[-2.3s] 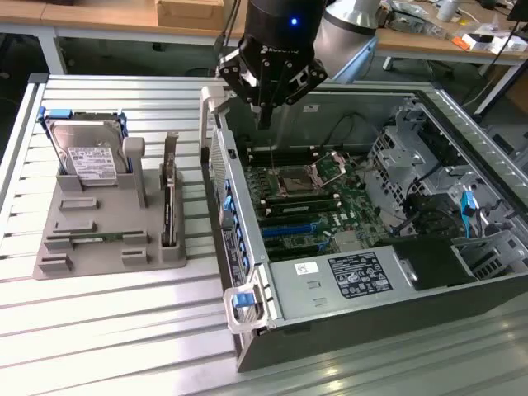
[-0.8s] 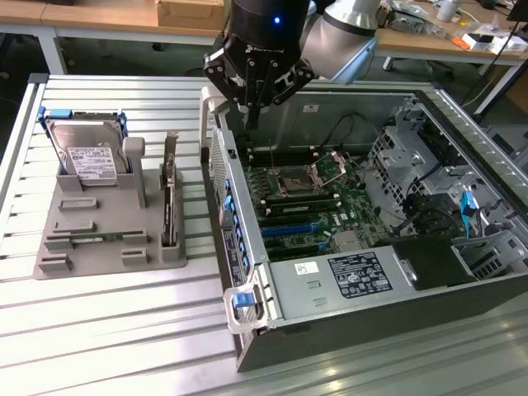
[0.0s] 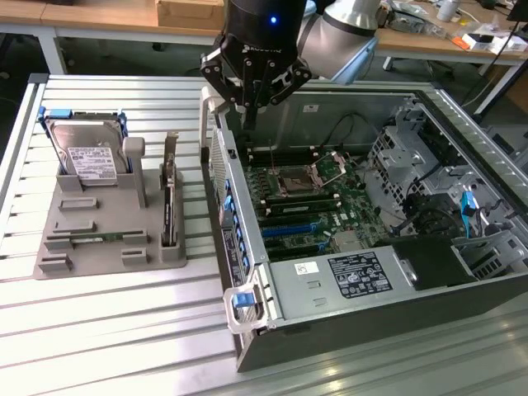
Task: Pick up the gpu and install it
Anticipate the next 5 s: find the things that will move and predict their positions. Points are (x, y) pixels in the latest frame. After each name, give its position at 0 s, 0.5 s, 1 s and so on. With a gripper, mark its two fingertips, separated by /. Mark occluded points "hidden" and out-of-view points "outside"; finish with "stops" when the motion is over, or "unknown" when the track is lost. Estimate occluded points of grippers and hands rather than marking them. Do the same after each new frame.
gripper: (248, 126)/(247, 126) (246, 126)/(246, 126) (245, 126)/(244, 126) (244, 126)/(244, 126) (244, 126)/(243, 126) (243, 126)/(243, 126) (243, 126)/(242, 126) (239, 126)/(238, 126) (235, 126)/(235, 126) (231, 126)/(231, 126) (229, 126)/(229, 126)

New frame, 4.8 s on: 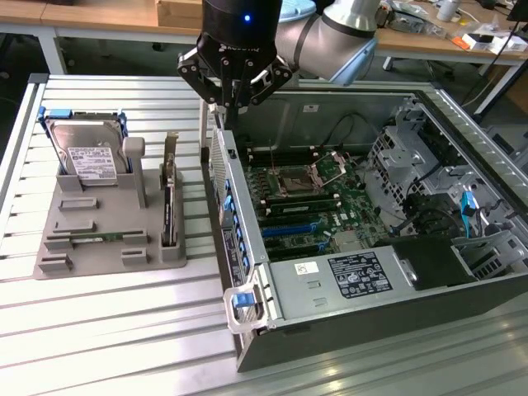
gripper: (230, 126)/(229, 126) (229, 126)/(228, 126) (228, 126)/(227, 126) (227, 126)/(226, 126) (226, 126)/(226, 126) (222, 126)/(222, 126) (214, 127)/(214, 127) (210, 127)/(209, 127) (204, 127)/(204, 127) (197, 127)/(196, 127) (189, 127)/(188, 127)

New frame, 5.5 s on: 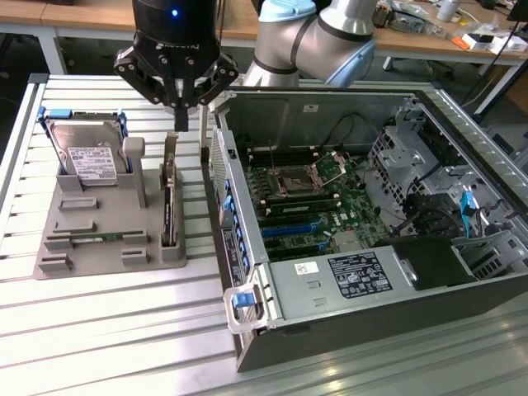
gripper: (182, 127)/(181, 127) (180, 128)/(179, 128) (180, 128)/(179, 128) (180, 128)/(179, 128) (190, 128)/(168, 127) (190, 128)/(168, 128) (190, 130)/(168, 129) stops

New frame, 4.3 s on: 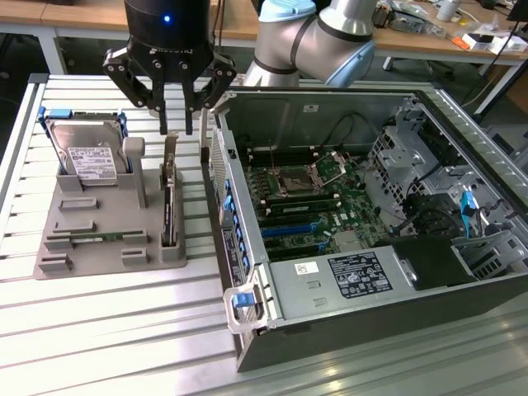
gripper: (187, 131)/(166, 131) (186, 131)/(164, 131) (185, 131)/(163, 131) (183, 131)/(161, 131) (181, 131)/(159, 131) (180, 132)/(158, 132) (178, 132)/(156, 132) (177, 133)/(155, 133) (175, 134)/(153, 134) (176, 136)/(154, 136) (176, 141)/(155, 141)

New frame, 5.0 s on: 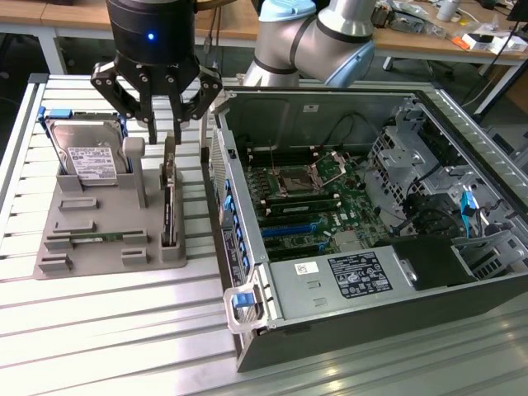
gripper: (176, 141)/(155, 141) (177, 144)/(155, 144) (177, 146)/(155, 146) (177, 147)/(156, 147) (177, 149)/(156, 149) (177, 151)/(156, 151) (177, 152)/(156, 152) stops

